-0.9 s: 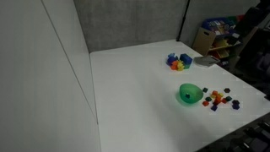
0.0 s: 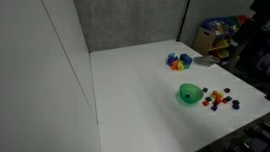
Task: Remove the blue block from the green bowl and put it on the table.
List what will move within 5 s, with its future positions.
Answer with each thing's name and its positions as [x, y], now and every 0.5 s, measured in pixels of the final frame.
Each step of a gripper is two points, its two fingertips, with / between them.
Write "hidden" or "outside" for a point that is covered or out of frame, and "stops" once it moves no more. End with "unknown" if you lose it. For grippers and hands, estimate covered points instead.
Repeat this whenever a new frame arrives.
gripper: [242, 44]/[230, 51] [239, 61]/[227, 67] [232, 70]/[220, 75] [221, 74]/[211, 78] [212, 79]/[203, 84] [207, 86]/[199, 92] [206, 87]/[198, 93] [202, 86]/[194, 92] [197, 89]/[189, 95] [194, 93]/[188, 98] [191, 95]/[188, 97]

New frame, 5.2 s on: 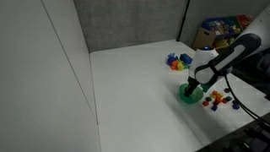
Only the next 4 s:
small blue block: [186, 95] [195, 88] [199, 82] [185, 76] [181, 71] stops
gripper: [190, 94]/[188, 95] [195, 89]/[193, 91] [209, 81]/[206, 83] [222, 82]/[219, 84] [229, 85]/[223, 87] [238, 80]/[226, 83] [254, 71]/[238, 75] outside/[258, 58] outside

